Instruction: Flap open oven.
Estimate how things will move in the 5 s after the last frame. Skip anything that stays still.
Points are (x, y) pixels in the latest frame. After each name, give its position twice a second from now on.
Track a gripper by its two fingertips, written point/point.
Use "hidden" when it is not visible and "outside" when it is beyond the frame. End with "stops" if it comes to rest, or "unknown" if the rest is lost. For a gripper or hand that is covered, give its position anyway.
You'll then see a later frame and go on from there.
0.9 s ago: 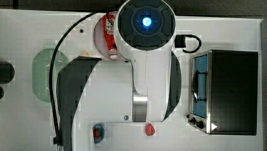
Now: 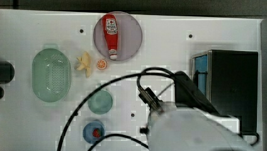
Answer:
blue toaster oven door: (200, 86) (200, 86) (200, 86) (200, 86) (200, 86) (200, 86) (200, 86) (200, 86) (200, 86) (193, 86) (179, 85)
gripper: (164, 116)/(152, 101) (159, 112)/(153, 105) (171, 96)/(163, 90) (188, 100)/(180, 97) (206, 95)/(199, 94) (211, 93)/(204, 91) (206, 93)/(199, 91) (206, 92)/(199, 90) (200, 90)/(193, 89) (185, 86)/(179, 86) (166, 86)/(161, 86)

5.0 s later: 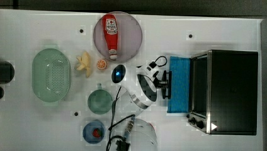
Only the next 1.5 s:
gripper: (166, 86)/(160, 87) (161, 89)/(156, 89) (161, 88)/(157, 88) (153, 76)/(147, 73)

